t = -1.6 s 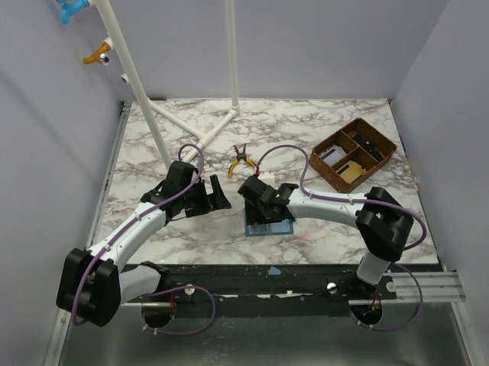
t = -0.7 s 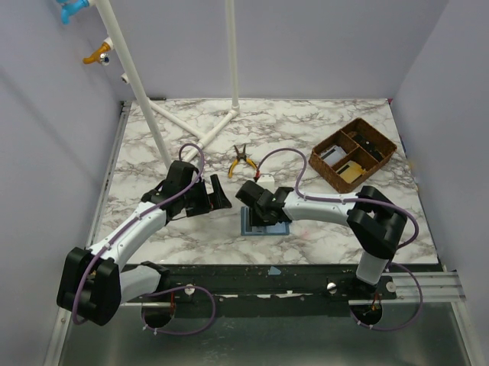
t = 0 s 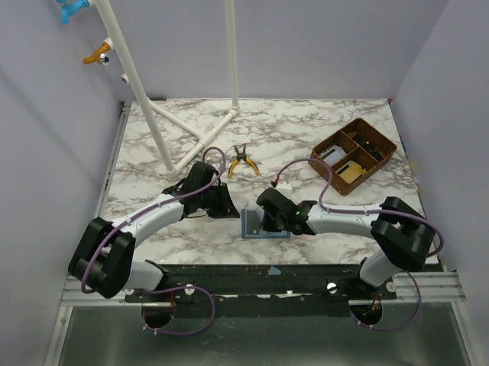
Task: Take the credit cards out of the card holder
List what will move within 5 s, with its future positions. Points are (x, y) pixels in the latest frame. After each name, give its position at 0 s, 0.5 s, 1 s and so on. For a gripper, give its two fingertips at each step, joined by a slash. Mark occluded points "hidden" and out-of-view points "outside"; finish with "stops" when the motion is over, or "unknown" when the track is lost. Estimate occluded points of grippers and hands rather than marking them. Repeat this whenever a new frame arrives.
robot's left gripper: (237, 215)/(239, 214) (253, 214)/(253, 214) (259, 214)/(259, 214) (262, 217)/(262, 217) (275, 216)/(275, 216) (279, 222)/(279, 222) (278, 216)/(278, 216) (258, 210)/(258, 210) (247, 217)/(247, 217) (249, 221)/(249, 221) (250, 222)/(250, 222)
robot's right gripper: (263, 224)/(263, 224) (264, 225)/(265, 225) (260, 225)/(264, 226) (258, 217)/(270, 220) (271, 211)/(285, 215) (275, 211)/(290, 216) (275, 211)/(291, 216) (269, 210)/(284, 215) (258, 219)/(268, 222) (256, 221)/(265, 224) (260, 223)/(269, 227)

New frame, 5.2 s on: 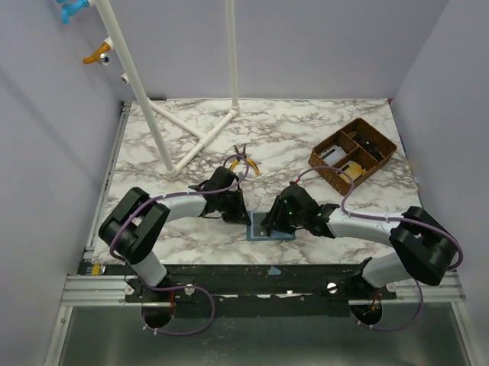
black credit card: (260, 225) (261, 225) (261, 224) (261, 225) (261, 225) (263, 224) (267, 224) (274, 224) (279, 222) (275, 211) (264, 203)
robot's left gripper: (250, 222)/(250, 222) (251, 223)/(251, 223) (252, 223)/(252, 223) (252, 223)/(252, 223) (253, 223)/(253, 223) (252, 222)/(252, 222) (252, 222)/(252, 222) (252, 222)/(252, 222) (249, 221)/(249, 221) (245, 211)/(258, 208) (255, 200)/(263, 196)
robot's right gripper: (262, 223)/(271, 227) (267, 223)/(272, 226) (266, 224)/(269, 225) (265, 225)/(268, 227) (268, 226)/(268, 226) (270, 225)/(270, 225) (275, 224)/(275, 224) (280, 223)/(280, 223) (286, 222)/(286, 222) (283, 212)/(283, 212) (272, 202)/(272, 202)

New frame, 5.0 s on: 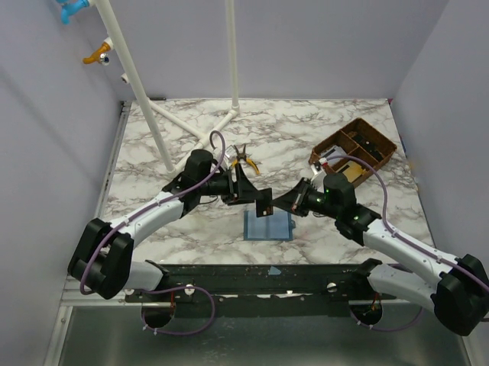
black credit card: (264, 203) (262, 198) (263, 197) (264, 196) (269, 189) (305, 161) (337, 149) (367, 142) stops
robot's left gripper: (255, 200)/(263, 196) (260, 198)/(261, 197) (262, 196)/(262, 196) (263, 195)/(263, 195) (257, 206)/(264, 195) (238, 201)/(255, 198) (233, 206)/(251, 205) stops
robot's right gripper: (272, 202)/(272, 202) (270, 200)/(270, 200) (266, 194)/(273, 201) (264, 188)/(264, 189) (268, 182)/(268, 182) (308, 152)/(308, 152) (346, 135)/(346, 135) (378, 131)/(378, 131) (380, 134)/(381, 135) (374, 124)/(391, 143) (368, 123)/(387, 142)

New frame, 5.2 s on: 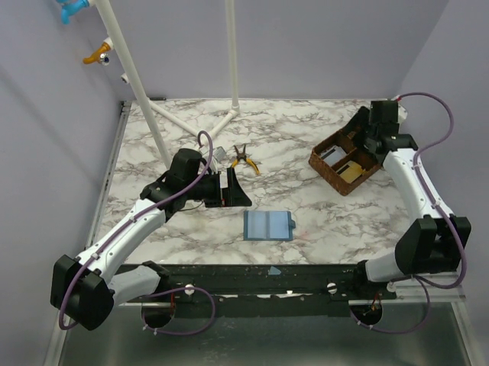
robot's left gripper: (233, 203)/(251, 202) (225, 202)/(246, 199) (210, 205)/(232, 200) (209, 208)/(231, 202) (208, 208)/(230, 202) (209, 209)/(231, 203) (212, 214)/(233, 208) (226, 218)/(233, 217) (243, 222)/(243, 222) (247, 221)/(247, 221) (251, 224)/(251, 224)
robot's right gripper: (344, 134)/(366, 150) (291, 173)/(315, 182) (253, 219)/(278, 221) (246, 224)/(269, 225) (250, 227)/(265, 227) (254, 226)/(261, 226) (259, 225)/(259, 225) (262, 227)/(262, 227) (260, 228)/(260, 228) stops

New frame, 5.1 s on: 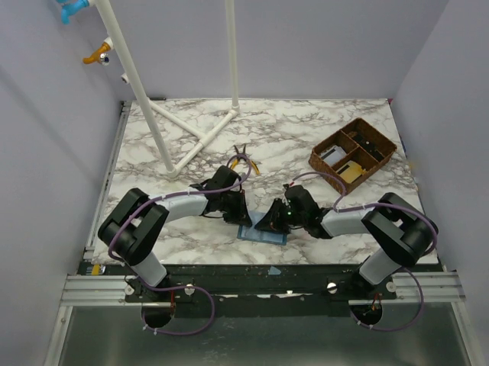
blue card holder: (263, 227) (269, 225) (276, 224) (284, 224) (289, 223) (289, 223) (289, 223) (289, 223) (289, 223) (289, 223) (284, 223)
robot's left gripper: (252, 224)/(252, 224) (254, 224)/(254, 224) (261, 224)/(261, 224) (270, 218)/(270, 218) (281, 215)/(281, 215) (292, 216)/(295, 215) (291, 216)/(304, 214) (273, 211)/(287, 208) (247, 214)/(261, 209) stops
robot's right gripper: (256, 226)/(258, 228) (255, 218)/(264, 222) (262, 211)/(273, 215) (274, 210)/(290, 215) (289, 211)/(305, 217) (298, 205)/(314, 212) (299, 204)/(315, 211) (292, 206)/(308, 211) (272, 219)/(288, 220) (270, 223)/(287, 223) (271, 223)/(280, 223)

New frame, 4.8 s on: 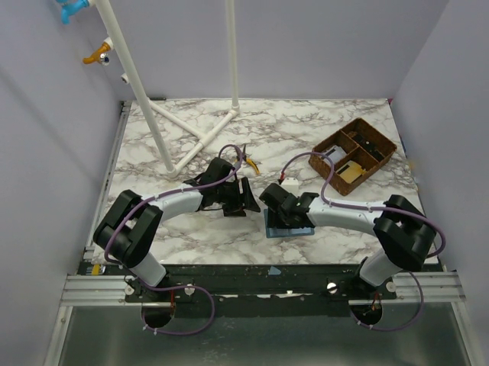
blue card holder: (289, 223) (275, 224) (270, 228) stops
robot's left gripper: (246, 214)/(259, 210) (247, 216)/(256, 213) (255, 219)/(255, 219) (259, 223)/(259, 223) (262, 223)/(262, 223) (267, 221)/(267, 221) (276, 222)/(276, 222) (283, 228)/(283, 228) (274, 214)/(274, 214) (254, 222)/(254, 222) (254, 224)/(254, 224)
robot's right gripper: (271, 223)/(285, 223) (267, 224)/(270, 224) (263, 229)/(264, 229) (264, 228)/(269, 230) (262, 222)/(273, 226) (271, 220)/(283, 223) (283, 222)/(285, 223) (289, 218)/(291, 219) (279, 219)/(283, 220) (263, 224)/(268, 225) (266, 227)/(271, 229)

